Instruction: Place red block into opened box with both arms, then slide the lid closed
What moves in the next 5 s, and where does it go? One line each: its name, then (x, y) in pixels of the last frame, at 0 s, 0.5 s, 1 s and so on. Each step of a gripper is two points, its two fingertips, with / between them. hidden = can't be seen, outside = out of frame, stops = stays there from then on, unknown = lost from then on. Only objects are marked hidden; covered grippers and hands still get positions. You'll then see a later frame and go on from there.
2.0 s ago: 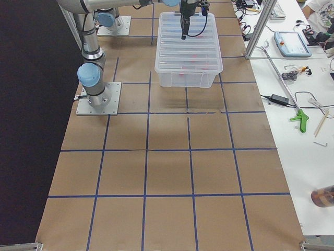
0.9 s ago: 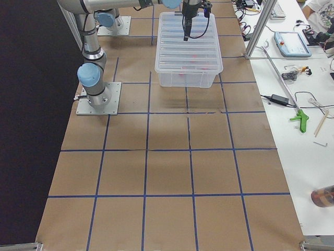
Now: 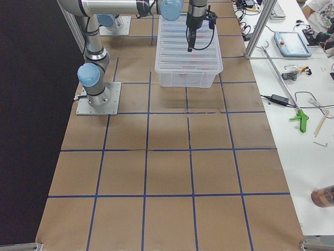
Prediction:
clear plastic box lid: (188, 41) (188, 41) (188, 41) (189, 44) (189, 46) (189, 53) (188, 59) (188, 64) (187, 69) stops
robot's right gripper: (190, 40)/(189, 51) (189, 58)/(188, 70) (183, 68)/(182, 79) (181, 71)/(181, 82) (183, 77)/(184, 89) (182, 86)/(183, 98) (181, 93)/(182, 106) (180, 100)/(180, 113) (179, 104)/(178, 117) (182, 100)/(181, 114) (188, 74)/(188, 86)

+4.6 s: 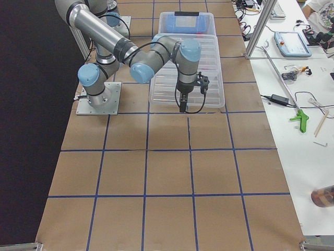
robot's left gripper: outside outside (192, 8)/(181, 7) (193, 15)/(183, 15) (193, 20)/(183, 20) (190, 20)/(186, 20) (190, 12)/(186, 12) (188, 1)/(184, 1) (191, 6)/(187, 6) (192, 22)/(187, 22) (187, 33)/(183, 33)
robot's right gripper: (184, 97)/(182, 111) (189, 66)/(190, 77) (187, 32)/(187, 43) (182, 29)/(181, 39) stops

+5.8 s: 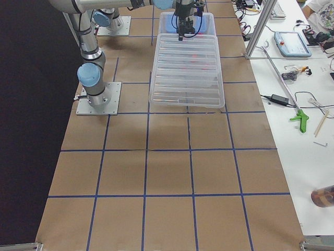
clear plastic box lid: (187, 70) (187, 70) (187, 70) (187, 70) (187, 70) (187, 70) (187, 68) (187, 66) (187, 63) (187, 59) (187, 54)
robot's left gripper: (187, 40)/(182, 40) (192, 33)/(181, 34) (190, 17)/(178, 17) (192, 1)/(180, 3) outside outside outside stops
robot's right gripper: (181, 30)/(180, 40) (183, 34)/(183, 45) (187, 59)/(187, 72) (189, 93)/(189, 107) (185, 109)/(184, 123) (183, 112)/(183, 126) (181, 111)/(181, 125) (179, 106)/(179, 119) (180, 101)/(180, 115) (180, 95)/(181, 108) (179, 89)/(180, 102)

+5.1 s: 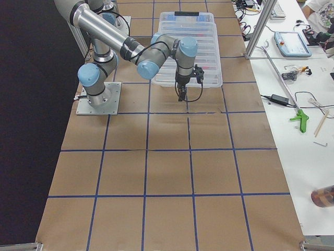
clear plastic box lid: (187, 53) (188, 48) (188, 45) (187, 42) stops
robot's right gripper: (179, 88)/(180, 101) (180, 82)/(181, 95) (180, 79)/(181, 91) (179, 75)/(180, 88) (180, 73)/(181, 85) (183, 65)/(185, 77) (182, 47)/(184, 58) (180, 32)/(180, 42) (178, 28)/(178, 38) stops

